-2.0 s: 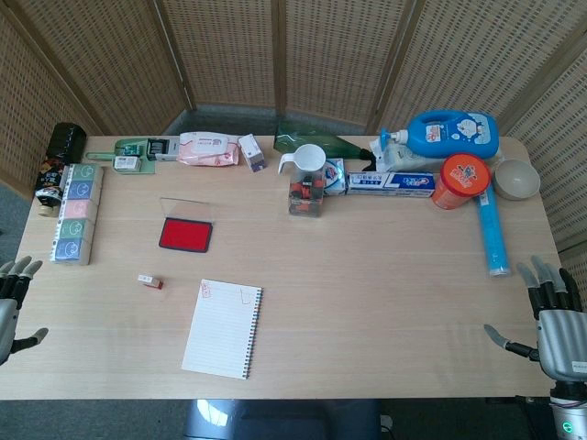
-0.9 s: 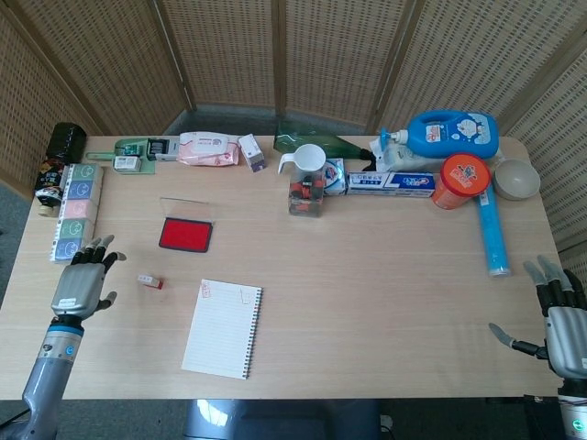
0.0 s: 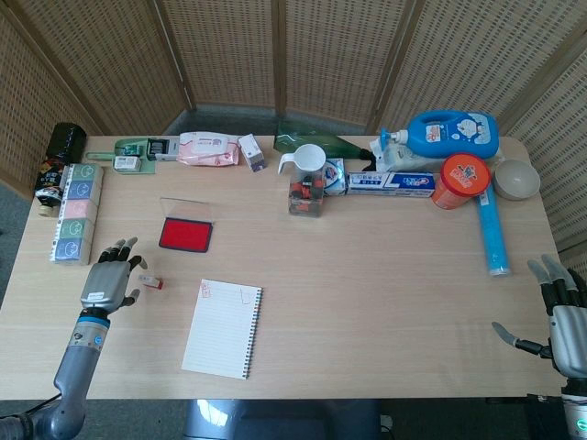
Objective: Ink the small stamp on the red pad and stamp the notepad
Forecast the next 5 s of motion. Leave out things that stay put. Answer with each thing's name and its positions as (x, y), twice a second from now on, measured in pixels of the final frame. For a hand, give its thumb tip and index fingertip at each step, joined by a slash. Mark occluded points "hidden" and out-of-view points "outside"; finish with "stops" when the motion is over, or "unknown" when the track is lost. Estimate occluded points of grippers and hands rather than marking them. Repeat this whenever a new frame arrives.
small white stamp with red base: (150, 281) (150, 281) (150, 281) (150, 281) (151, 280) (151, 277) (151, 264) (161, 240) (171, 238) stops
left robot hand: (138, 290)/(146, 269) (141, 287)/(148, 271) (142, 283)/(150, 270) (143, 283)/(152, 272) (144, 281)/(151, 276) (144, 278)/(150, 273) (143, 265)/(150, 260) (155, 242)/(161, 237) (164, 240)/(173, 234) stops

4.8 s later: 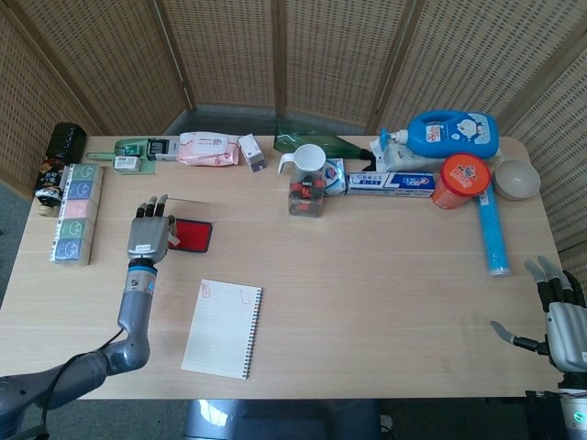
small white stamp with red base: (172, 238) (172, 236) (192, 260) (212, 288) (207, 332) (216, 359) (224, 365) (229, 367) stops
left robot hand: (165, 241)/(173, 235) (166, 238)/(174, 232) (186, 262)/(195, 255) (207, 290)/(215, 283) (204, 335)/(209, 328) (214, 361)/(219, 355) (223, 368)/(229, 362) (229, 370)/(235, 363) stops

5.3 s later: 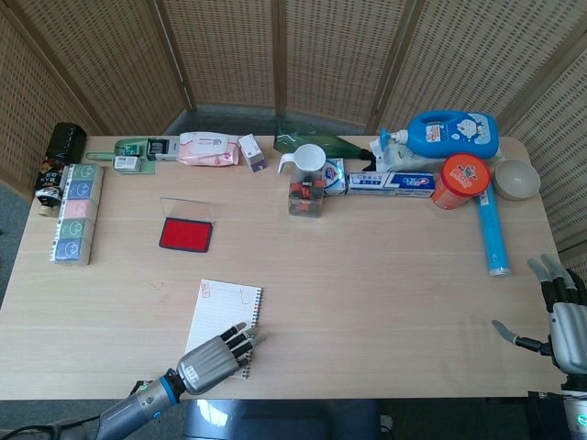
small white stamp with red base: (230, 367) (229, 364) (214, 338) (162, 299) (132, 282) (129, 281) (129, 282) (132, 284) (140, 288) stops
left robot hand: (230, 370)/(238, 363) (229, 368)/(237, 360) (212, 342)/(220, 335) (157, 301)/(165, 296) (125, 284)/(134, 278) (123, 283)/(132, 278) (123, 283)/(131, 279) (125, 285)/(133, 280) (126, 290)/(131, 283) (129, 289)/(135, 280) (132, 287)/(140, 279)

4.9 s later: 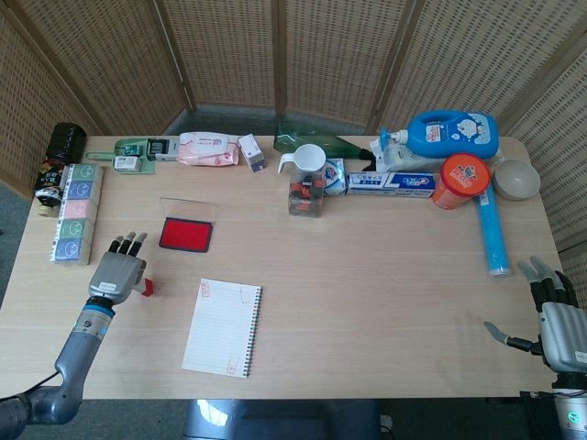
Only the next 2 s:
left robot hand: (131, 287)/(138, 280) (137, 285)/(144, 275) (139, 285)/(149, 274) (136, 285)/(149, 268) (126, 282)/(143, 251)

